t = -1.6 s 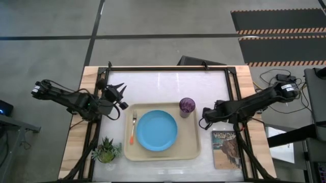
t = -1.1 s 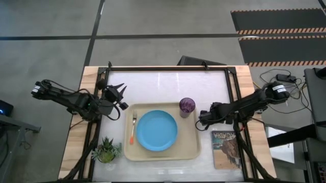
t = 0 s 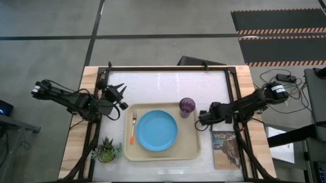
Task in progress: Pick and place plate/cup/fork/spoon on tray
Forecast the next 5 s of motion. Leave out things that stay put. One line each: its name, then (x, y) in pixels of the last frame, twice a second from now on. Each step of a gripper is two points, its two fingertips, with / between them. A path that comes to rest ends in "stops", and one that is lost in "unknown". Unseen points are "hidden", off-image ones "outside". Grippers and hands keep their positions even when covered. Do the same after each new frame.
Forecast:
dark metal spoon: (210, 119) (208, 119) (205, 122) (198, 134) (190, 138) (186, 134) (184, 133) (183, 132) stops
robot's right gripper: (213, 118)/(213, 118) (214, 114)/(214, 114) (205, 119)/(206, 119) (197, 134)/(197, 134) (188, 139)/(188, 139) (186, 133)/(186, 133) (184, 133)/(184, 133) (183, 130)/(183, 130) (182, 129)/(183, 129) (182, 134)/(185, 133) (183, 135)/(183, 135)

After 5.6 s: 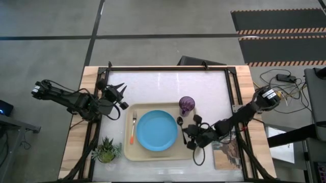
robot's right gripper: (182, 130)/(182, 130) (182, 123)/(182, 123) (180, 124)/(180, 124) (184, 122)/(184, 122) (183, 127)/(183, 127) (185, 133)/(185, 133) (186, 137)/(186, 137) (186, 141)/(186, 141) (184, 142)/(184, 142) (183, 140)/(183, 140) (180, 142)/(180, 142)

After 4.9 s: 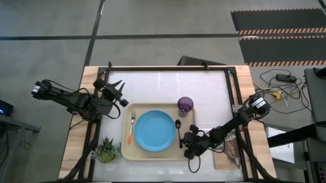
robot's left gripper: (122, 81)/(123, 82) (122, 81)/(123, 82) (122, 81)/(123, 82) (122, 81)/(123, 82) (122, 81)/(123, 82) (122, 81)/(123, 82) (131, 91)/(132, 93) (143, 106)/(143, 106) (142, 104)/(142, 104) (143, 102)/(143, 102) (142, 95)/(142, 95)
robot's right gripper: (181, 141)/(181, 141) (180, 141)/(180, 141) (178, 128)/(178, 128) (181, 126)/(181, 126) (180, 128)/(180, 128) (182, 130)/(182, 130) (184, 147)/(184, 147) (191, 137)/(191, 137) (192, 131)/(192, 131) (192, 130)/(192, 130) (193, 123)/(193, 123)

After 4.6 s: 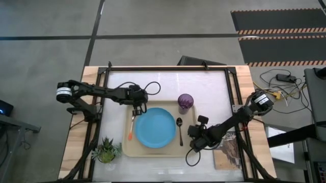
robot's left gripper: (143, 101)/(143, 101) (141, 93)/(141, 93) (145, 98)/(145, 98) (140, 112)/(140, 112) (134, 109)/(134, 109) (129, 106)/(129, 106) (127, 103)/(127, 103) (128, 104)/(128, 104) (130, 106)/(130, 106) (131, 107)/(131, 107) (132, 108)/(132, 108)
robot's right gripper: (192, 129)/(192, 129) (193, 123)/(193, 123) (194, 132)/(194, 132) (189, 128)/(189, 128) (199, 116)/(199, 116) (206, 112)/(206, 112) (209, 109)/(209, 109) (206, 114)/(206, 114) stops

